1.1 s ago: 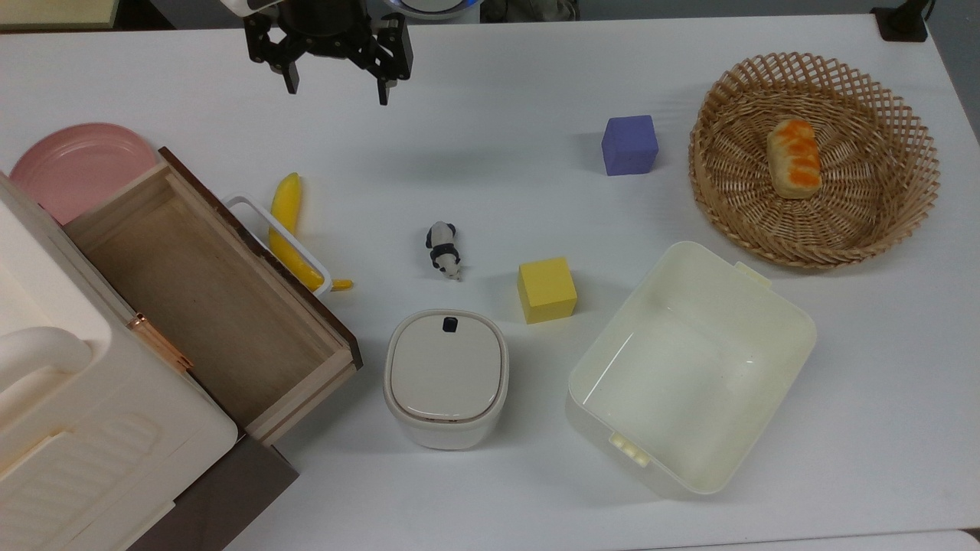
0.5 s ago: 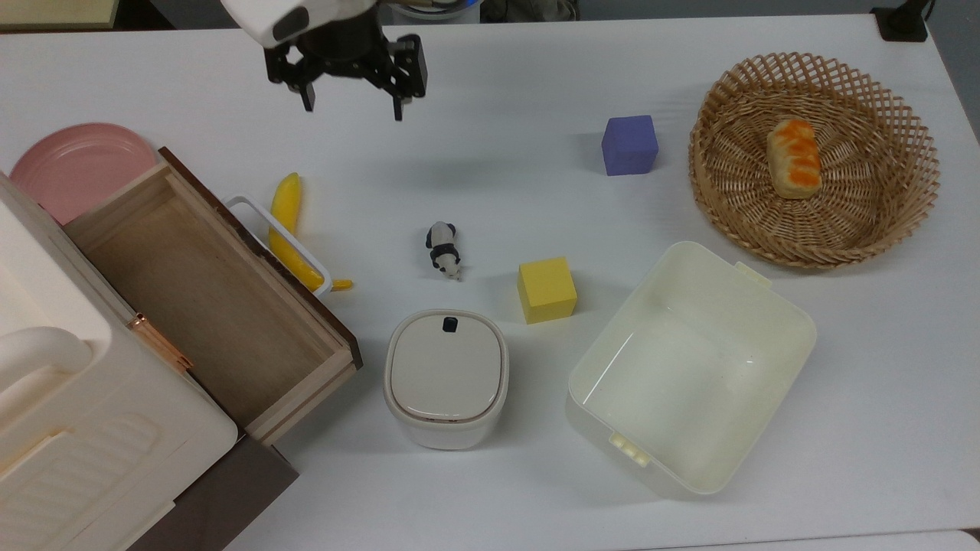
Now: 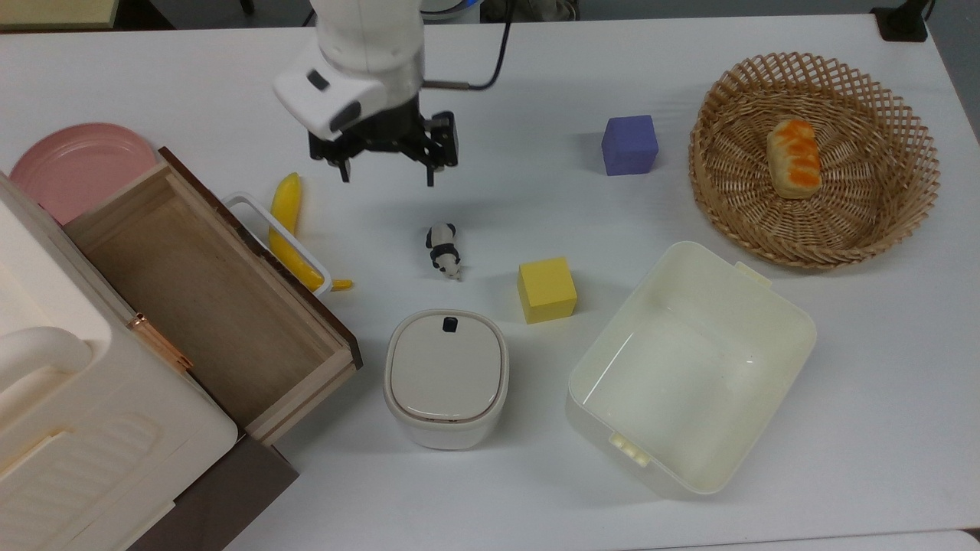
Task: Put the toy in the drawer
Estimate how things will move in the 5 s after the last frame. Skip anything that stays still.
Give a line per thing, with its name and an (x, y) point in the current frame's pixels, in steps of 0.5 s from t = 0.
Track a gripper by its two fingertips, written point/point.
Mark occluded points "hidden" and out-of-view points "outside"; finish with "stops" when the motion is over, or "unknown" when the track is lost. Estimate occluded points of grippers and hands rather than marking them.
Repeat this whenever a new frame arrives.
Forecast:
black and white panda toy: (444, 249) (444, 249) (444, 249) (447, 241) (369, 211) (211, 226) (182, 291) (200, 304) stops
gripper: (349, 175)/(427, 179) (401, 211)/(469, 210) (424, 259)/(484, 256) (439, 266)/(468, 265) (363, 226)/(401, 227) (168, 255)/(210, 265) (173, 314)/(208, 323) (170, 310)/(229, 324) (121, 276)/(208, 299) (209, 217)/(301, 232) (349, 172)/(431, 174)

